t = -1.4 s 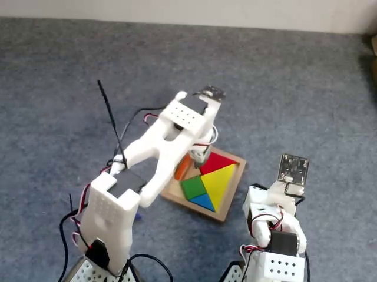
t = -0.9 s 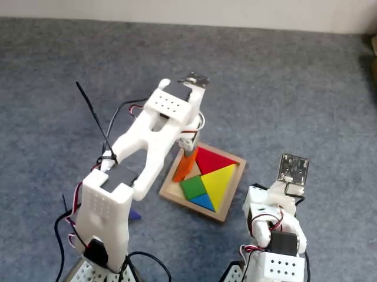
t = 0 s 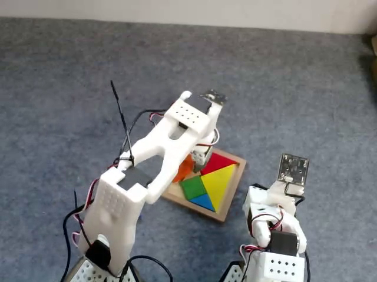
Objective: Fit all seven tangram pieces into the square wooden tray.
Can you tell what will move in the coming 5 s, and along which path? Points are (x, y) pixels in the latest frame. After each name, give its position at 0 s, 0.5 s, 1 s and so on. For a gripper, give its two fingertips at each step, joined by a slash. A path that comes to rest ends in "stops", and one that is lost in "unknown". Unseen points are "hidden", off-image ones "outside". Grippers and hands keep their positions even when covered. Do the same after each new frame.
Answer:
left gripper: (193, 171)/(196, 172) (191, 168)/(194, 169) (188, 166)/(191, 167) (186, 161)/(189, 162) (184, 154)/(187, 155) (183, 147)/(186, 148) (181, 160)/(184, 161) (185, 161)/(188, 162) (182, 154)/(185, 155) (176, 158)/(179, 159) (184, 155)/(187, 156)

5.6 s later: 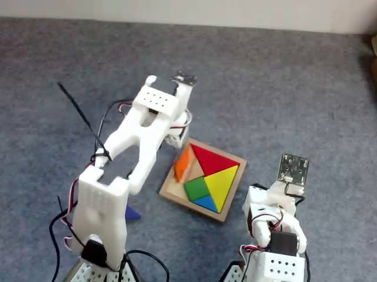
orange parallelogram piece: (183, 164) (188, 165) stops
purple triangle piece: (122, 211) (122, 211) (122, 211) (122, 211) (122, 211) (122, 211) (122, 211) (123, 204) (124, 184) (124, 173) (123, 172)
left gripper: (176, 157)/(178, 158) (172, 158)/(175, 159) (179, 168)/(182, 169) (185, 166)/(188, 167) (189, 153)/(193, 155) (156, 178)/(159, 178) (128, 228)/(133, 227) (121, 217)/(129, 215) (115, 190)/(125, 188) (103, 177)/(135, 172) (101, 170)/(145, 163)

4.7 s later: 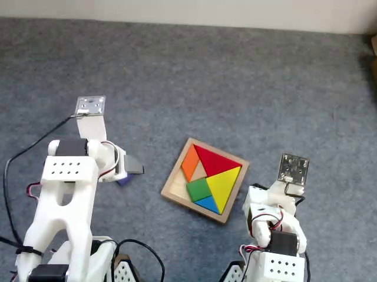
purple triangle piece: (123, 172) (123, 172) (123, 172) (123, 172) (123, 172) (123, 172) (123, 172) (125, 170) hidden (117, 145) (117, 145)
left gripper: (97, 177)/(144, 171) (103, 166)/(145, 158) (115, 147)/(155, 140) (124, 140)/(165, 135) (117, 169)/(159, 163) (111, 176)/(154, 169) (112, 186)/(152, 180) (119, 180)/(147, 178) (118, 172)/(141, 174) (98, 144)/(116, 139) (94, 150)/(128, 130)

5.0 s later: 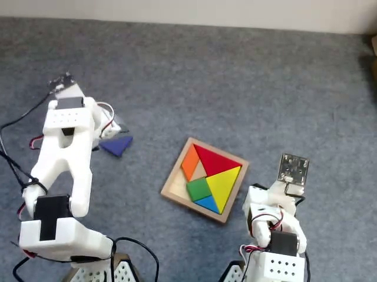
purple triangle piece: (117, 145) (119, 145) (123, 146) (124, 152) (124, 153) (124, 154) (123, 155) (123, 156) (124, 156) (131, 156) (166, 169)
left gripper: (94, 150)/(128, 130) (101, 145)/(127, 134) (115, 138)/(131, 132) (131, 125)/(137, 124) (119, 135)/(122, 135) (106, 158)/(131, 150) (105, 166)/(135, 157) (109, 165)/(137, 159) (112, 163)/(137, 159) (121, 162)/(144, 161) (155, 170)/(177, 174)

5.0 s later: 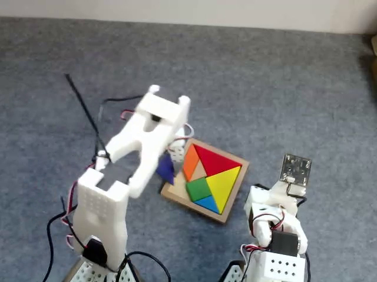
purple triangle piece: (166, 169) (168, 173) (171, 177) (173, 180) (173, 181) (177, 184) (180, 186) stops
left gripper: (155, 170)/(177, 174) (146, 169)/(175, 171) (137, 167)/(173, 168) (128, 167)/(157, 167) (144, 177)/(147, 178) (161, 185)/(165, 187) (169, 187)/(173, 188) (178, 187)/(181, 189) (186, 185)/(190, 186) (181, 172)/(185, 174) (128, 170)/(132, 170)

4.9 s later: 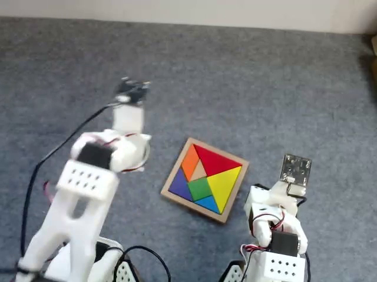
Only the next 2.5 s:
left gripper: (131, 167)/(135, 168) (115, 179)/(119, 180) (99, 191)/(103, 192) (94, 198)/(98, 198) (94, 204)/(98, 204) (94, 209)/(98, 209)

